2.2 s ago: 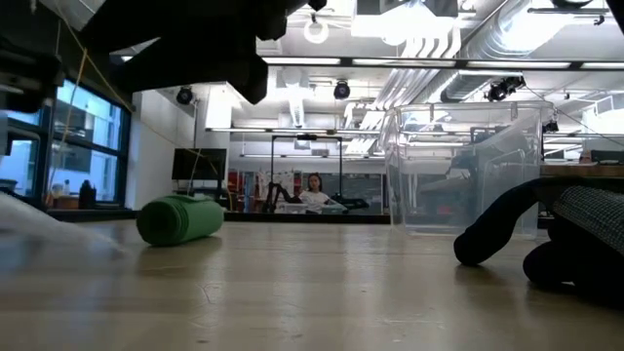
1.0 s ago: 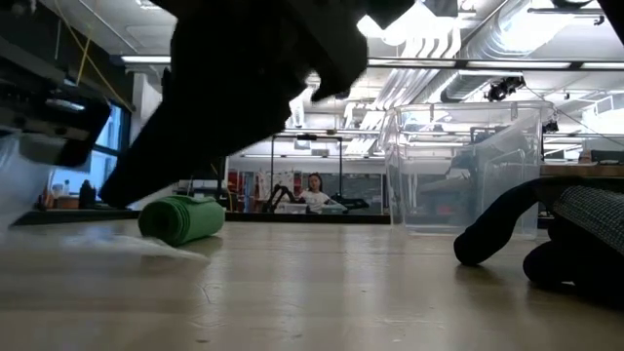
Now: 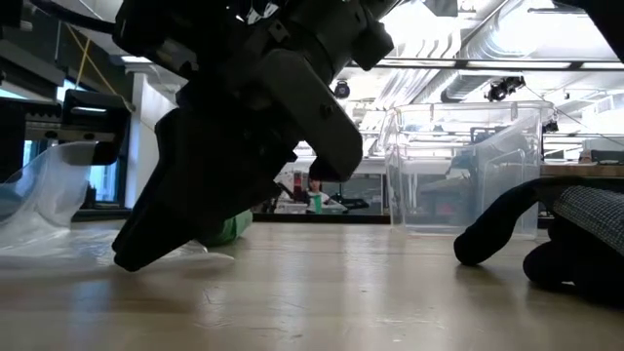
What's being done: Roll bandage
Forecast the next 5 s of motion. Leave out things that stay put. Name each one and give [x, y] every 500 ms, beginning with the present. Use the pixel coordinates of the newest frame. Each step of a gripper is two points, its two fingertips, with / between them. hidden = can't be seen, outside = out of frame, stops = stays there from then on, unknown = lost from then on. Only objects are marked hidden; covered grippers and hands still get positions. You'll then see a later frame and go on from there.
green rolled bandage: [204, 219] [204, 219] [209, 219] [226, 219] [244, 219] [261, 218] [267, 218] [282, 218] stops
clear plastic zip bag: [65, 224] [67, 224] [80, 220] [78, 220] [75, 220] [73, 220] [92, 220] [113, 218] [117, 226] [101, 236] [88, 234]
robot's left gripper: outside outside outside outside outside outside [15, 201]/[15, 201] [80, 189]/[80, 189] [100, 138]/[76, 141] [63, 10]/outside outside
robot's right gripper: [129, 266]/[124, 255] [125, 288]/[124, 287] [127, 298]/[127, 298] [27, 179]/[27, 179] [73, 122]/[73, 122] [144, 231]/[142, 219] [182, 263]/[176, 257] outside [221, 349]/[221, 349] [150, 229]/[150, 229] [135, 9]/[135, 9]

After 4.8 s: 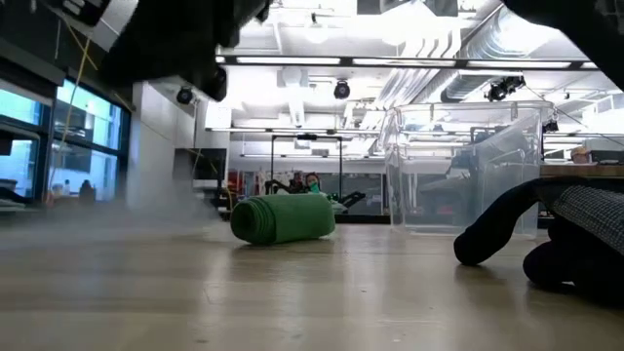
clear plastic zip bag: [90, 229] [86, 241] [86, 241] [86, 241] [86, 241] [94, 243] [94, 243] [95, 240] [91, 240] [117, 160] [139, 129]
robot's left gripper: outside outside [57, 31]/[16, 4] [87, 52]/[66, 32] [88, 52]/[72, 29] [92, 51]/[77, 28] [38, 135]/[22, 118] outside outside [44, 105]/[25, 83] outside
robot's right gripper: [107, 70]/[108, 70] [156, 44]/[156, 44] [170, 143]/[170, 143] [144, 154]/[153, 165] [152, 236]/[164, 228] [183, 184]/[209, 209] [199, 230]/[251, 251] [156, 256]/[215, 280] [196, 289]/[198, 289] [223, 117]/[223, 117] [217, 101]/[217, 101]

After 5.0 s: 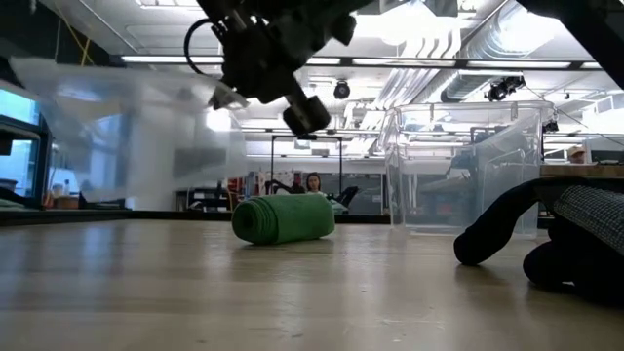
clear plastic zip bag: [139, 129] [137, 117] [141, 121] [126, 190] [117, 233] [117, 237] [117, 242] stops
robot's left gripper: outside [169, 27]/[132, 11] [177, 53]/[151, 36] [167, 63]/[139, 42] [152, 141]/[114, 122] [153, 176]/[120, 171] [154, 206]/[119, 204] [157, 203]/[130, 202] [133, 233]/[114, 233] [138, 203]/[114, 194] [136, 216]/[111, 209]
robot's right gripper: [217, 101]/[217, 101] [213, 95]/[213, 95] [219, 102]/[219, 102] [227, 187]/[227, 187] [214, 212]/[214, 212] [227, 234]/[227, 234] [226, 241]/[226, 241] [233, 257]/[233, 257] stops

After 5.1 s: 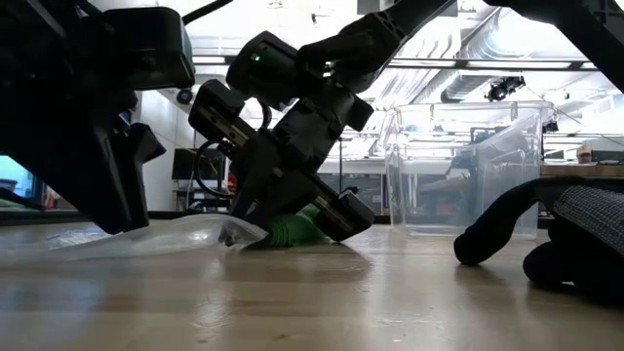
robot's left gripper: [134, 216]/[112, 209] [137, 213]/[128, 210] [143, 214]/[135, 211] [141, 235]/[131, 233] [145, 208]/[139, 206] [133, 220]/[133, 220] [149, 218]/[149, 218] [144, 221]/[144, 221] [143, 222]/[120, 210] [143, 258]/[131, 258] [160, 254]/[160, 254]
robot's right gripper: [232, 258]/[232, 258] [232, 258]/[232, 258] [232, 258]/[232, 258] [234, 259]/[234, 259] [233, 258]/[233, 258] [237, 261]/[237, 261] [239, 246]/[239, 246] [232, 249]/[232, 249] [237, 247]/[237, 247] [240, 246]/[240, 246] [235, 239]/[235, 239]

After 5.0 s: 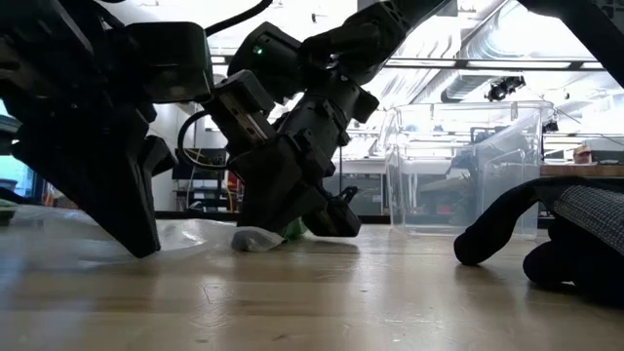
green rolled bandage: [275, 219] [283, 219] [290, 220] [293, 220] stops
clear plastic zip bag: [132, 241] [150, 240] [157, 239] [148, 239] [138, 239] [146, 242] [163, 238] [157, 201] [132, 143] [115, 217] [111, 237]
robot's left gripper: [160, 254]/[160, 254] [160, 244]/[160, 244] [186, 230]/[186, 230] [214, 213]/[214, 213] [187, 226]/[187, 226] [166, 233]/[166, 233] [212, 255]/[212, 255] [256, 147]/[256, 147] [216, 52]/[216, 52] [156, 122]/[156, 122] [136, 230]/[136, 230]
robot's right gripper: [235, 239]/[235, 239] [258, 209]/[258, 209] [243, 225]/[243, 225] [231, 217]/[231, 217] [241, 221]/[241, 221] [253, 246]/[253, 246] [237, 273]/[237, 273] [184, 165]/[184, 165] [218, 96]/[218, 96] [241, 210]/[241, 210] [213, 192]/[216, 195]

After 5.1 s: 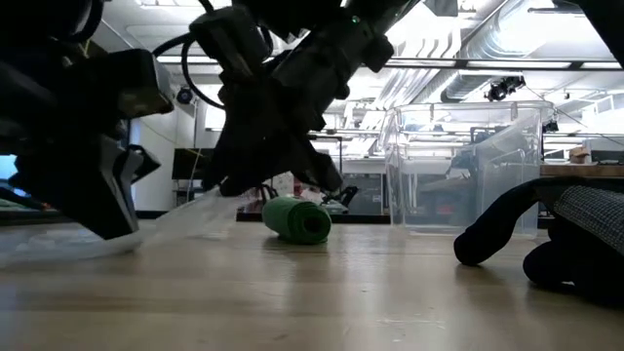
green rolled bandage: [296, 220] [296, 220] [296, 220] [296, 220] [295, 220] [290, 220] [284, 220] stops
clear plastic zip bag: [110, 236] [117, 240] [123, 244] [138, 247] [160, 244] [157, 233] [153, 221] [161, 218] [176, 221] [185, 218] [184, 207]
black work glove: [558, 237] [563, 235] [567, 232] stops
robot's left gripper: [127, 236]/[127, 236] [144, 223]/[144, 223] [162, 220]/[162, 220] [191, 235]/[191, 235] [212, 234]/[212, 233] [212, 214]/[212, 214] [200, 212]/[200, 212] [224, 158]/[224, 158] [231, 162]/[231, 162] [218, 166]/[218, 166] [177, 153]/[177, 153]
robot's right gripper: [210, 188]/[220, 197] [281, 132]/[301, 160] [251, 214]/[280, 246] [257, 223]/[281, 251] [251, 218]/[263, 233] [228, 178]/[235, 189] [216, 161]/[236, 192] [192, 113]/[208, 144] [205, 142]/[221, 170] [208, 149]/[209, 150] [208, 130]/[208, 130]

